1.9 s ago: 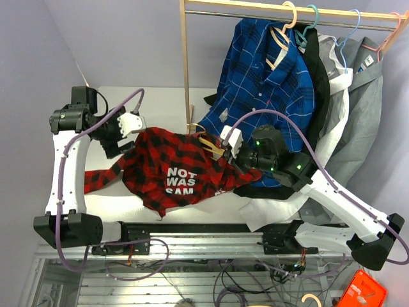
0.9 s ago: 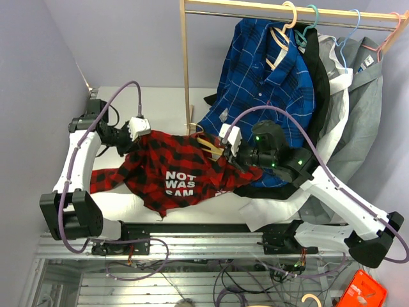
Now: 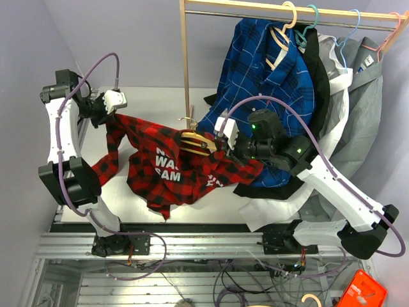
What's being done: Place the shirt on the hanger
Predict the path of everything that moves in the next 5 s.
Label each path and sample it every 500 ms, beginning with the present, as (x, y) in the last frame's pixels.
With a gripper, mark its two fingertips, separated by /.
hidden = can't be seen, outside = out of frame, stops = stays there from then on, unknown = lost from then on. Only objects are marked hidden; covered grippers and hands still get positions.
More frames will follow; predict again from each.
red and black plaid shirt: (174, 164) (173, 170) (173, 168) (175, 169) (181, 173) (183, 175) (184, 175) (183, 174) (180, 174) (178, 174) (175, 170)
wooden hanger with metal hook: (189, 140) (190, 146) (194, 143) (198, 144) (202, 152) (204, 155) (205, 155) (205, 152) (202, 152) stops
robot's left gripper: (115, 120)/(115, 120) (112, 106)/(119, 126) (139, 105)/(145, 129) (158, 110)/(160, 131) (149, 128)/(150, 147) (140, 141)/(141, 158) (147, 150)/(148, 167) (152, 149)/(152, 151) (146, 144)/(146, 144) (129, 147)/(129, 147) (117, 133)/(117, 133)
robot's right gripper: (221, 156)/(222, 155) (219, 161)/(219, 160) (222, 154)/(222, 153) (222, 160)/(222, 159) (230, 165)/(230, 164) (233, 166)/(233, 165) (233, 165)/(233, 164) (233, 164)/(234, 163) (231, 166)/(231, 165) (232, 162)/(232, 161) (231, 160)/(232, 159)

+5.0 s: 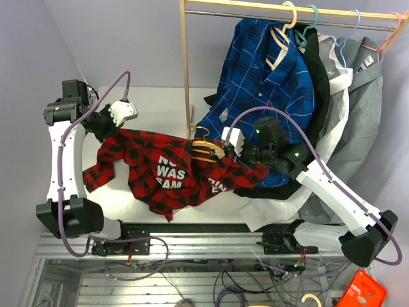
red and black plaid shirt: (175, 170) (176, 170) (179, 169) (181, 171) (184, 169) (183, 168) (183, 171) (186, 169) (200, 147) (210, 119) (211, 100)
wooden hanger with metal hook: (201, 149) (199, 146) (201, 145) (202, 148) (206, 145) (206, 145) (205, 149) (210, 140) (225, 110) (231, 74) (226, 49)
robot's left gripper: (117, 133)/(117, 133) (108, 120)/(110, 124) (112, 127)/(120, 146) (139, 145)/(143, 163) (145, 148)/(150, 163) (149, 141)/(150, 141) (139, 137)/(140, 139) (138, 140)/(138, 141) (144, 128)/(148, 133) (138, 121)/(144, 124) (137, 122)/(143, 126)
robot's right gripper: (231, 161)/(231, 160) (232, 159)/(233, 158) (230, 154)/(231, 153) (232, 158)/(232, 157) (237, 155)/(238, 154) (238, 155)/(238, 154) (236, 159)/(237, 158) (241, 151)/(242, 150) (251, 135)/(252, 135) (250, 99)/(251, 99) (240, 82)/(241, 81)

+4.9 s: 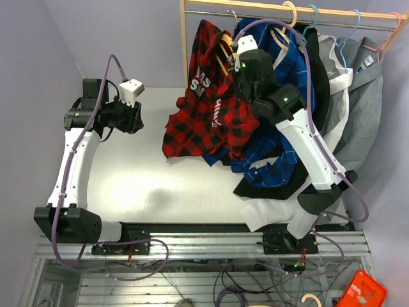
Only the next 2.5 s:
red and black plaid shirt: (211, 101) (214, 93) (216, 88) (219, 89) stops
wooden hanger with metal hook: (225, 50) (232, 41) (236, 36) (235, 39) stops
robot's left gripper: (137, 122)/(143, 126) (137, 123)/(144, 127) (137, 124)/(144, 128) (137, 124)/(144, 128) (136, 127)/(147, 134) (124, 140)/(139, 148)
robot's right gripper: (240, 83)/(241, 82) (245, 70)/(246, 70) (245, 69)/(246, 69) (243, 72)/(248, 72) (247, 84)/(275, 79) (248, 108)/(272, 104)

